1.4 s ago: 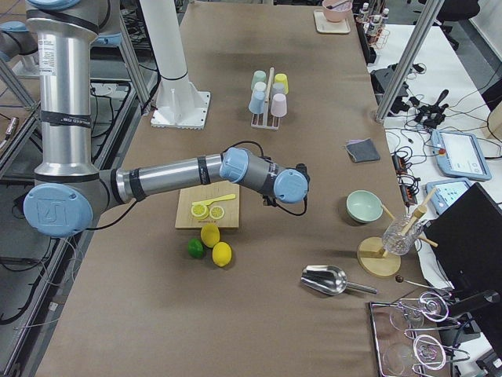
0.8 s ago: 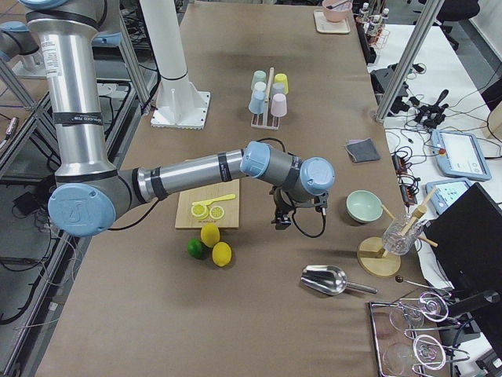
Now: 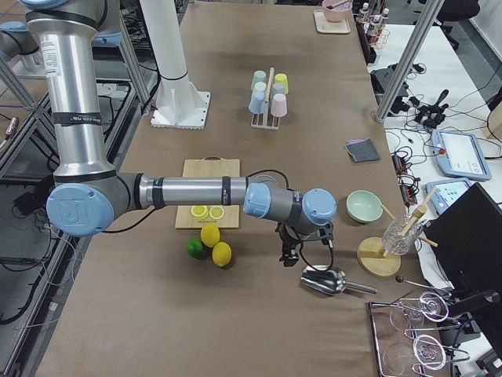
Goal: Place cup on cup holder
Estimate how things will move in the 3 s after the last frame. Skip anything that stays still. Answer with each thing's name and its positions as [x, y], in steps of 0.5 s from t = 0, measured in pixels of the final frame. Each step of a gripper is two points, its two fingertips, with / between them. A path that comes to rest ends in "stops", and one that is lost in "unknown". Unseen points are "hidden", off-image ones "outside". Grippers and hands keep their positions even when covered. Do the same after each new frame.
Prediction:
robot's right gripper: [278, 231]/[282, 258] [278, 238]/[279, 264] [282, 242]/[282, 268] [285, 241]/[287, 267] [286, 240]/[288, 266] stops

